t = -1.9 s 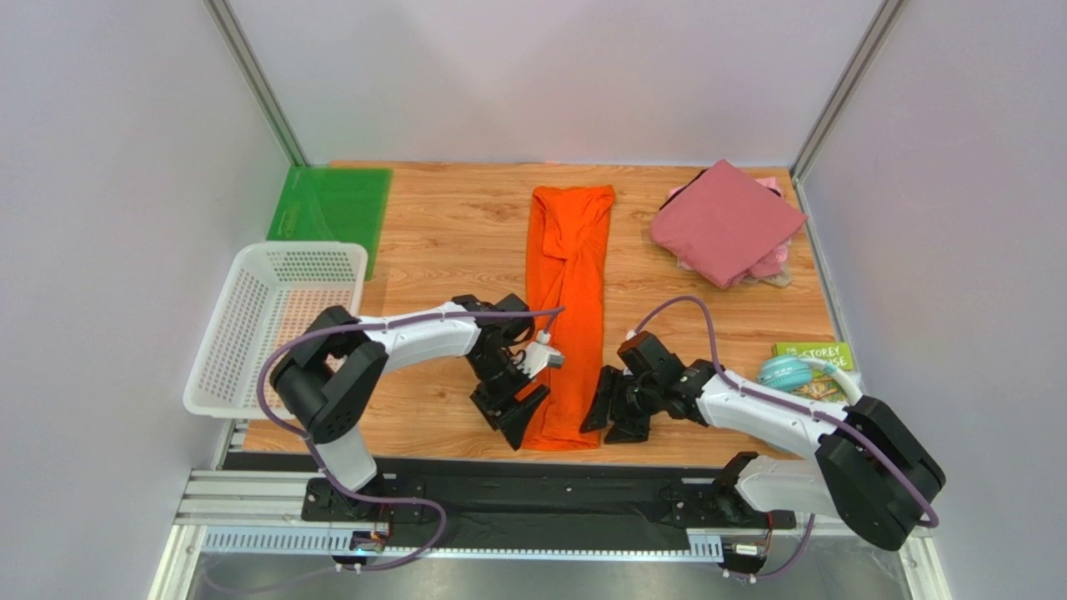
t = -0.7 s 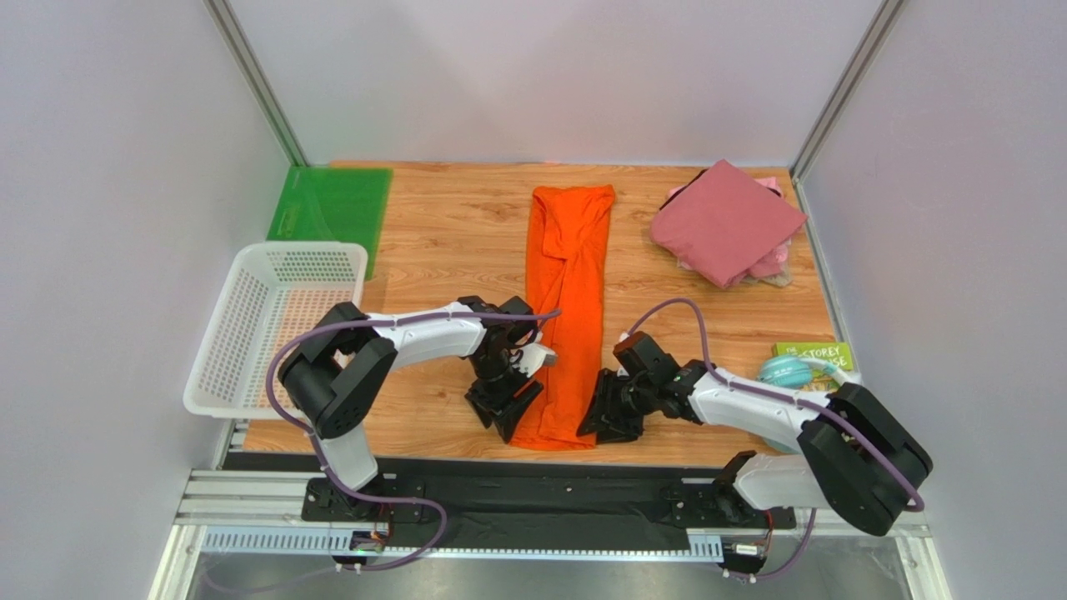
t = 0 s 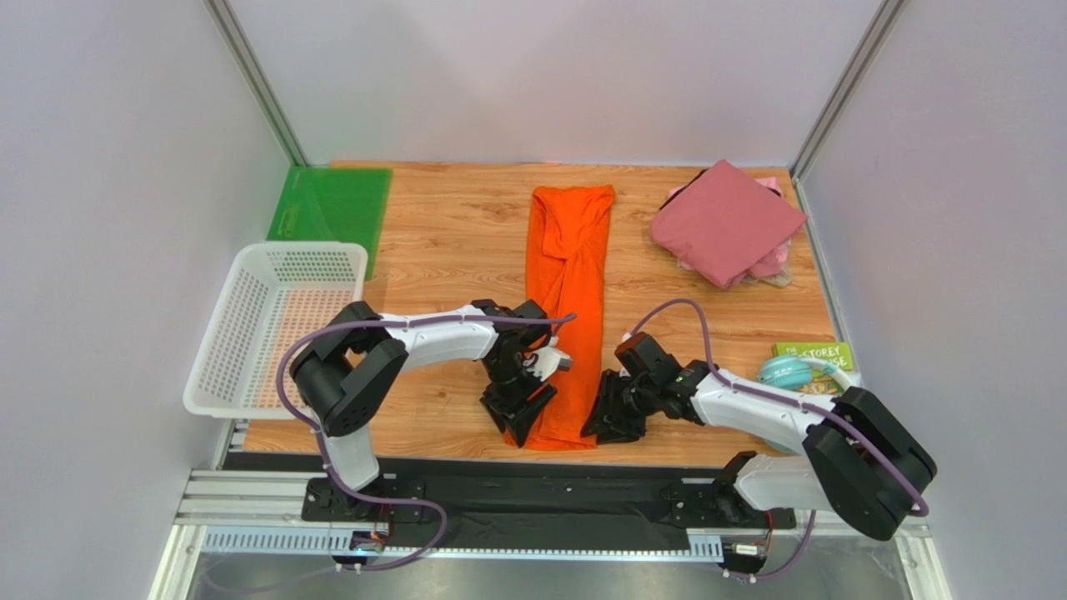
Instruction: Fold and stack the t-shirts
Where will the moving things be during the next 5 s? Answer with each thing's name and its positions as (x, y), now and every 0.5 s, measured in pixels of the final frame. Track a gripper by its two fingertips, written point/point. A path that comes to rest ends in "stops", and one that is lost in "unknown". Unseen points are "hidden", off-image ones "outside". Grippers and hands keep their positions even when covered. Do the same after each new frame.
orange t-shirt: (563, 318) (563, 318) (562, 321) (560, 325) (557, 328) (557, 311) (560, 305) (560, 298) (561, 286) (562, 272) (560, 270)
robot's left gripper: (506, 432)/(523, 445) (517, 437)/(517, 437) (515, 434)/(515, 434) (506, 446)/(506, 446) (514, 447)/(514, 447) (505, 421)/(505, 421) (532, 370)/(532, 370) (525, 352)/(525, 352) (530, 318)/(530, 318) (523, 279)/(530, 281) (499, 300)/(525, 308)
robot's right gripper: (581, 435)/(595, 440) (586, 438)/(591, 440) (590, 436)/(590, 436) (594, 440)/(594, 440) (587, 426)/(587, 426) (594, 374)/(594, 374) (589, 366)/(589, 366) (587, 340)/(587, 340) (585, 316)/(585, 317) (590, 279)/(608, 289) (593, 276)/(602, 278)

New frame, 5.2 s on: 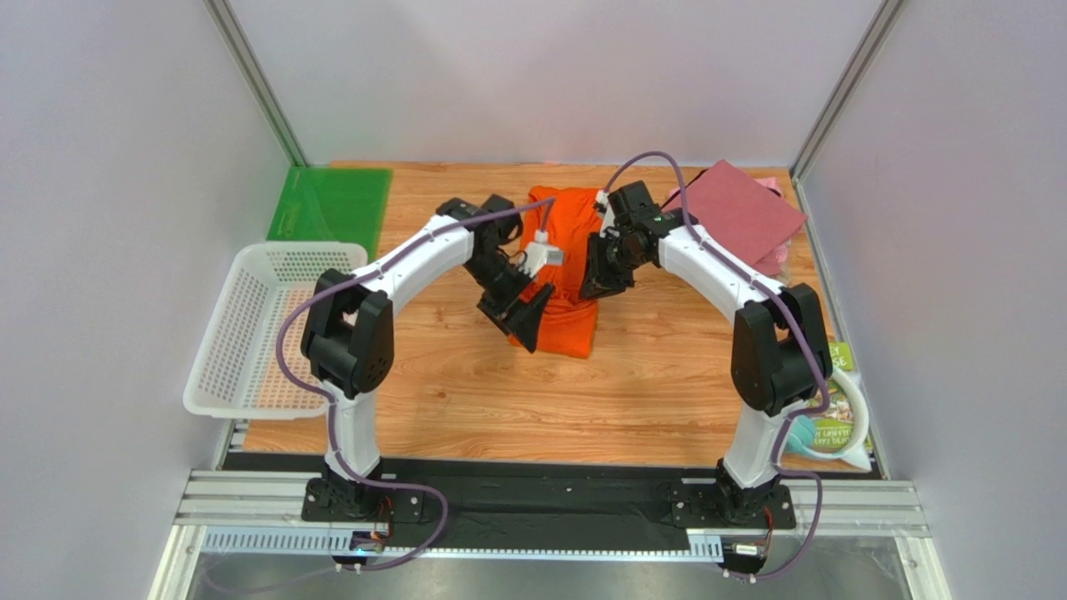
robot's left gripper: (511, 333)/(534, 348) (521, 325)/(541, 349) (527, 325)/(549, 349) (517, 309)/(541, 328) (500, 298)/(524, 311) (497, 289)/(523, 302) (495, 287)/(522, 300) (491, 263)/(519, 278) (521, 313)/(545, 330) (538, 324)/(559, 340) (513, 345)/(530, 357)
robot's right gripper: (582, 296)/(588, 296) (556, 308)/(561, 309) (544, 267)/(548, 268) (578, 271)/(584, 272) (557, 298)/(565, 298) (555, 310)/(562, 311) (557, 318)/(563, 318) (554, 297)/(559, 297) (569, 275)/(574, 276) (558, 267)/(576, 271) (577, 258)/(598, 262)

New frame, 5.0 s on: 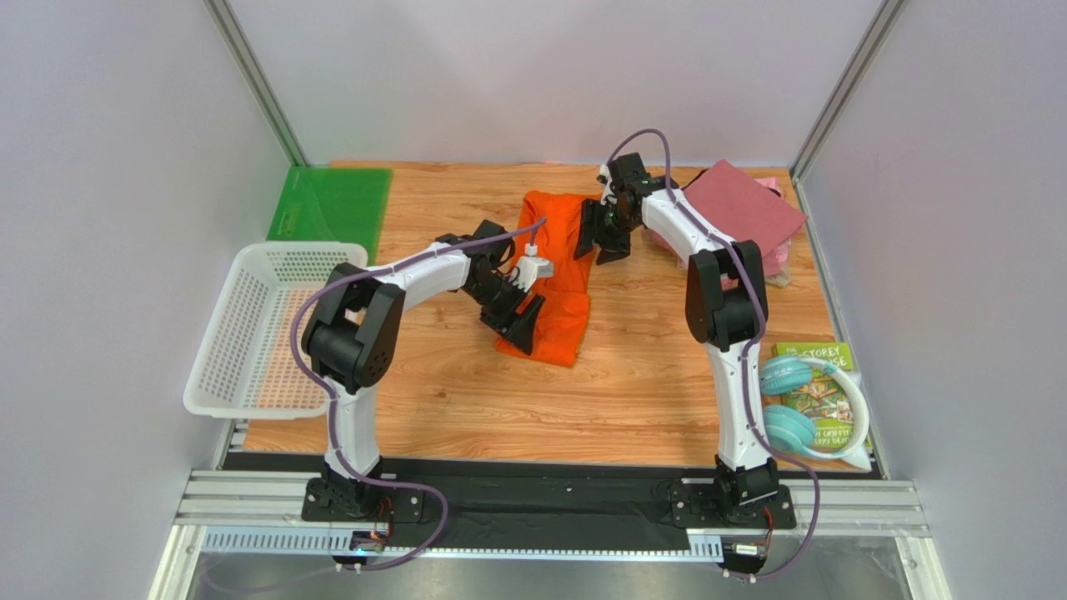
orange t-shirt: (552, 277) (545, 288) (542, 293) (542, 293) (539, 294) (532, 299) (530, 300) (529, 301) (527, 308) stops
robot's left gripper: (515, 341)/(532, 354) (504, 357)/(520, 371) (484, 306)/(503, 319) (471, 283)/(490, 294) (473, 284)/(492, 295) (475, 286)/(493, 296) (475, 295)/(493, 304) stops
robot's right gripper: (576, 258)/(598, 262) (566, 273)/(582, 277) (528, 282)/(542, 282) (550, 305)/(566, 302) (545, 312)/(559, 309) (537, 318)/(550, 314) (524, 297)/(537, 294) (522, 312)/(533, 310) (526, 326)/(533, 325) (528, 331)/(528, 331) (529, 311)/(529, 311)

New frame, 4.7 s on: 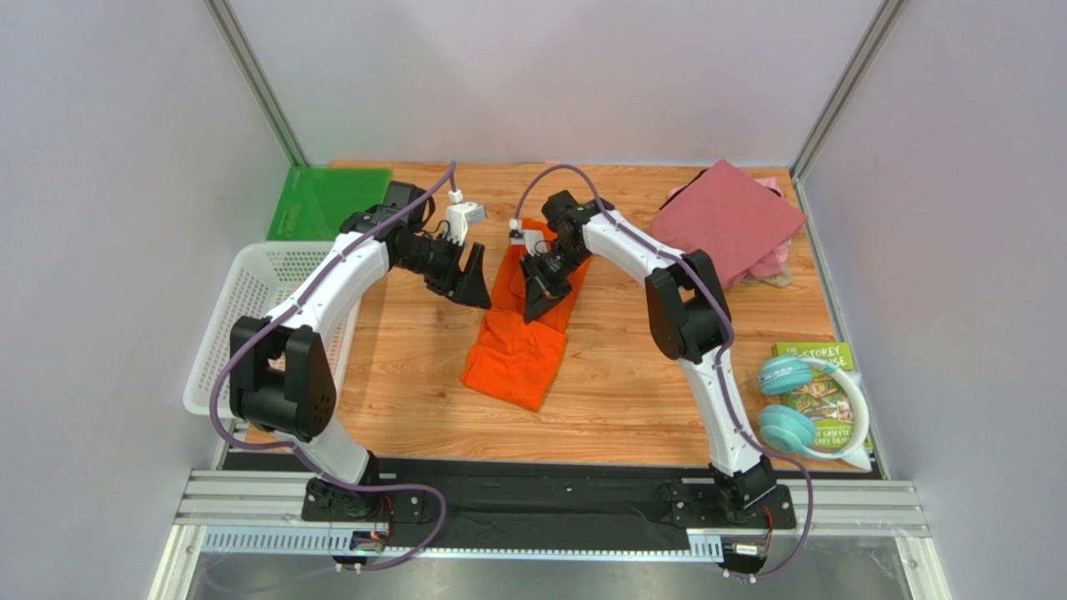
orange t-shirt: (527, 313) (527, 311) (534, 309) (542, 303) stops
robot's left gripper: (472, 296)/(491, 306) (472, 295)/(491, 304) (472, 294)/(491, 304) (480, 303)/(497, 313) (476, 351)/(495, 364) (489, 333)/(507, 348) (500, 337)/(517, 351) (510, 353)/(527, 367) (522, 363)/(537, 378) (457, 280)/(482, 300) (496, 376)/(510, 393)
robot's right gripper: (528, 321)/(528, 321) (531, 307)/(532, 307) (527, 311)/(545, 310) (540, 264)/(577, 264) (549, 380)/(589, 389) (516, 291)/(551, 302) (539, 248)/(559, 271) (537, 234)/(555, 258) (522, 233)/(543, 260) (567, 277)/(605, 292) (561, 370)/(597, 379)

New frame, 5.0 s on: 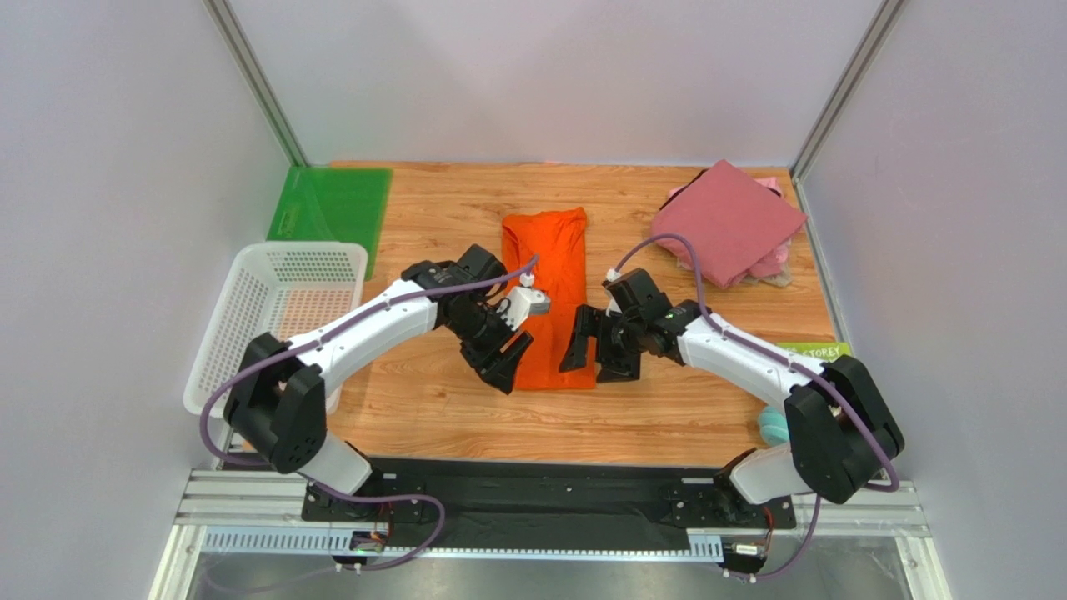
orange t-shirt: (549, 298) (549, 298) (549, 298) (549, 298) (549, 298) (548, 299) (542, 301) (542, 297) (539, 305) (530, 311) (526, 303)
robot's left gripper: (497, 374)/(511, 391) (491, 390)/(513, 405) (500, 387)/(523, 399) (502, 379)/(527, 392) (504, 379)/(524, 389) (511, 387)/(529, 393) (528, 401)/(528, 401) (503, 385)/(503, 385) (498, 384)/(498, 384) (492, 388)/(492, 388) (488, 346)/(488, 346)
robot's right gripper: (560, 369)/(596, 379) (571, 380)/(603, 390) (568, 378)/(593, 387) (568, 378)/(590, 388) (568, 380)/(587, 388) (566, 380)/(583, 388) (569, 382)/(574, 384) (565, 373)/(568, 375) (566, 389)/(569, 390) (561, 377)/(564, 378) (549, 339)/(551, 340)

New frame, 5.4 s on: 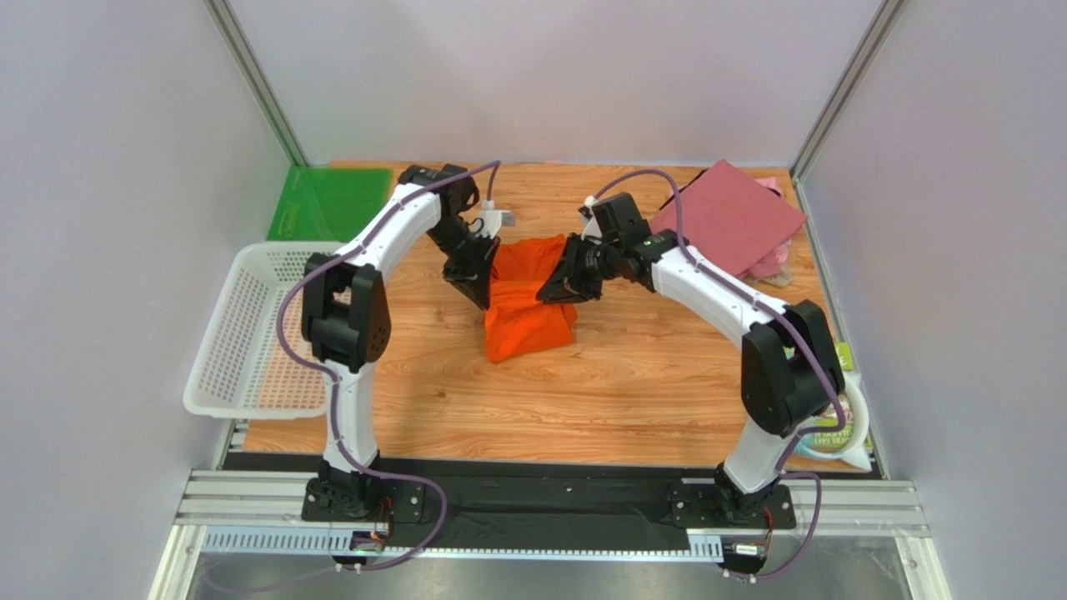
orange t-shirt: (528, 297) (519, 283) (518, 269) (517, 268) (517, 269) (522, 271) (526, 272) stops
robot's left gripper: (488, 308)/(488, 308) (493, 268)/(493, 268) (475, 261)/(488, 262) (430, 216)/(459, 216) (424, 211)/(451, 206) (436, 222)/(457, 218) (438, 231)/(458, 228) (439, 233)/(457, 231) stops
robot's right gripper: (541, 297)/(544, 299) (539, 272)/(542, 273) (531, 230)/(544, 245) (542, 239)/(563, 254) (496, 230)/(510, 244) (512, 244)/(526, 266) (473, 234)/(486, 252) (482, 238)/(494, 261) (548, 196)/(564, 217) (572, 221)/(591, 244) (549, 233)/(569, 252)

